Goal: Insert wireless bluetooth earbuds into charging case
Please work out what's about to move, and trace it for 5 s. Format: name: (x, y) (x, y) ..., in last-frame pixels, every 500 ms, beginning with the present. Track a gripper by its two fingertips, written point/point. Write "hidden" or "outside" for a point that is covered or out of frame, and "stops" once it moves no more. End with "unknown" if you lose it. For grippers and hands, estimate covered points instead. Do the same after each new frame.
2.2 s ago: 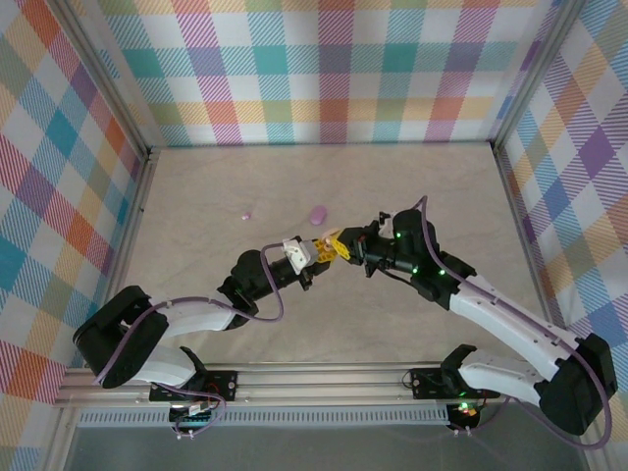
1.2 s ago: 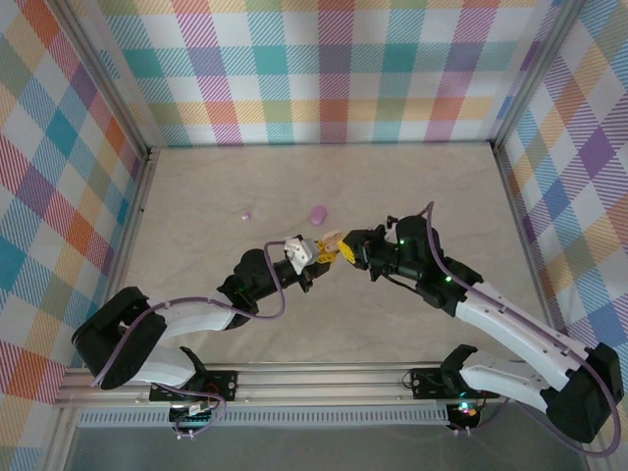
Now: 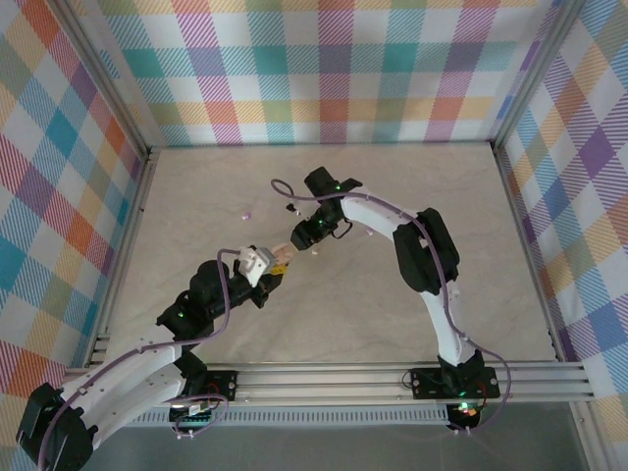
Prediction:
robot's right gripper: (296, 243)/(305, 235) (307, 246)/(316, 240) (309, 255)/(318, 249) (310, 261)/(318, 258) (314, 237)/(322, 235) (302, 248)/(312, 243) (307, 248)/(316, 244) stops

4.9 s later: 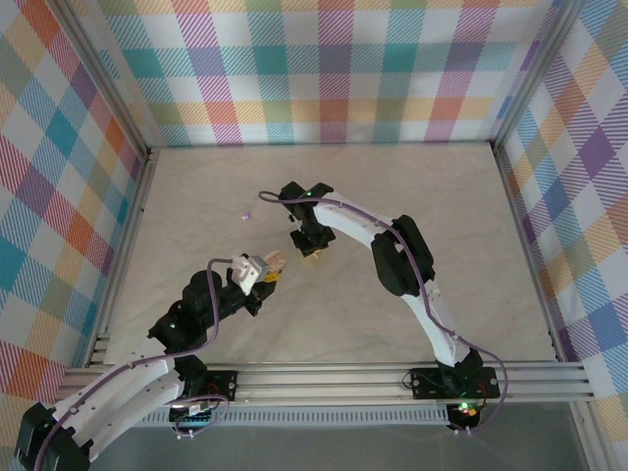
peach charging case: (275, 262) (275, 262) (296, 269) (323, 250) (315, 228) (314, 224) (313, 224) (310, 224) (310, 225) (312, 230) (313, 234)
peach earbud: (316, 256) (315, 256) (319, 215) (315, 225) (311, 230) (308, 227) (306, 225) (305, 226) (305, 226) (307, 231) (308, 235)
robot's left gripper: (274, 270)/(277, 273) (274, 270)/(277, 274) (295, 274)/(297, 278) (320, 254)/(321, 259) (316, 235)/(319, 239) (318, 231)/(321, 235) (318, 233)/(320, 237) (316, 234)/(319, 238) (315, 235)/(317, 239) (315, 241)/(317, 245) (316, 244)/(318, 248)
robot's right gripper: (308, 250)/(313, 247) (310, 248)/(311, 248) (323, 211)/(324, 211) (322, 221)/(322, 220) (319, 222)/(319, 222) (313, 221)/(313, 221) (313, 221)/(313, 221) (312, 224)/(312, 224) (311, 224)/(311, 224) (312, 229)/(312, 229) (314, 232)/(315, 231)

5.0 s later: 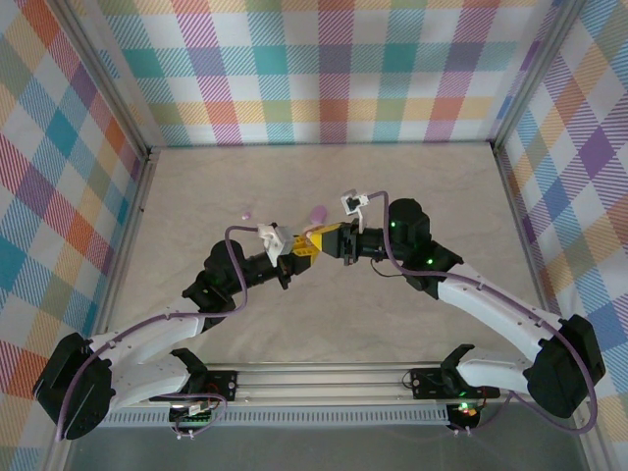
peach charging case: (313, 234) (313, 235) (313, 235) (312, 235) (311, 234) (312, 235) (312, 236) (315, 248) stops
robot's left gripper: (316, 244)/(318, 248) (316, 245)/(318, 249) (315, 246)/(317, 249) (314, 245)/(316, 249) (315, 243)/(317, 247) (315, 245)/(318, 249) (316, 246)/(318, 250) (320, 255)/(321, 259) stops
robot's right gripper: (314, 232)/(315, 231) (313, 237)/(315, 233) (316, 237)/(322, 232) (321, 232)/(328, 227) (310, 235)/(319, 227) (308, 239)/(314, 233) (308, 239)/(310, 237) (312, 247)/(313, 245) (309, 255)/(313, 248) (309, 252)/(314, 243) (310, 251)/(317, 239)

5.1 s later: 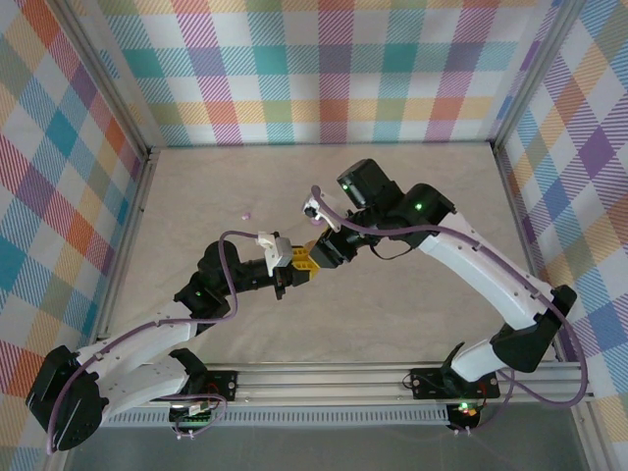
peach charging case: (313, 251) (313, 251) (315, 254) (316, 257) (316, 257) (316, 258) (317, 262) stops
robot's right gripper: (311, 250)/(318, 238) (311, 247)/(318, 234) (314, 239)/(315, 236) (312, 244)/(313, 241) (316, 248)/(316, 245) (315, 250)/(316, 247) (315, 257)/(315, 255) (316, 265)/(317, 252) (319, 256)/(323, 239) (317, 252)/(319, 245) (314, 260)/(317, 249)

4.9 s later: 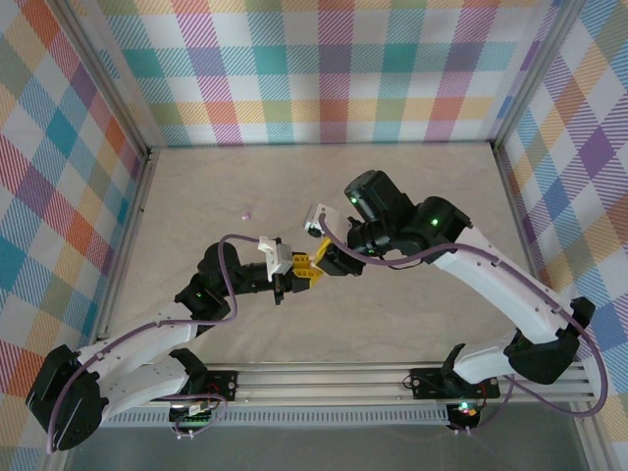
peach charging case: (317, 263) (318, 264) (318, 264) (319, 263) (319, 264) (321, 266) (322, 265) (323, 259) (322, 253) (322, 246) (310, 246)
robot's left gripper: (321, 266)/(322, 271) (322, 269)/(322, 274) (322, 270)/(322, 275) (321, 269)/(322, 274) (322, 272)/(322, 276) (323, 270)/(323, 275) (323, 269)/(324, 273) (327, 263)/(327, 267) (330, 268)/(330, 271) (328, 258)/(328, 261) (312, 248)/(313, 250)
robot's right gripper: (315, 258)/(318, 250) (314, 257)/(317, 244) (314, 259)/(319, 243) (325, 248)/(330, 235) (334, 221)/(342, 214) (319, 245)/(323, 241) (334, 265)/(341, 253) (327, 252)/(333, 241) (328, 256)/(330, 250) (326, 255)/(330, 243) (343, 205)/(361, 199)

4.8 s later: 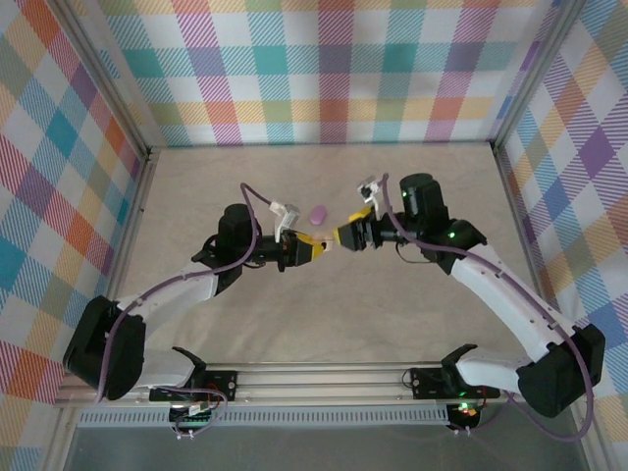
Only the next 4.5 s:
peach charging case: (322, 242) (293, 250) (284, 249) stops
robot's left gripper: (321, 245)/(322, 247) (295, 253)/(297, 253) (278, 253)/(288, 253) (259, 247)/(288, 249) (249, 216)/(280, 221) (312, 221)/(332, 232) (311, 214)/(331, 225) (311, 208)/(329, 217) (315, 215)/(325, 219) (323, 216)/(331, 223)
robot's right gripper: (336, 227)/(350, 215) (339, 213)/(356, 212) (328, 203)/(344, 202) (322, 196)/(337, 195) (321, 200)/(337, 200) (356, 193)/(373, 195) (361, 195)/(378, 197) (362, 193)/(379, 195) (365, 189)/(380, 192) (371, 192)/(382, 198)

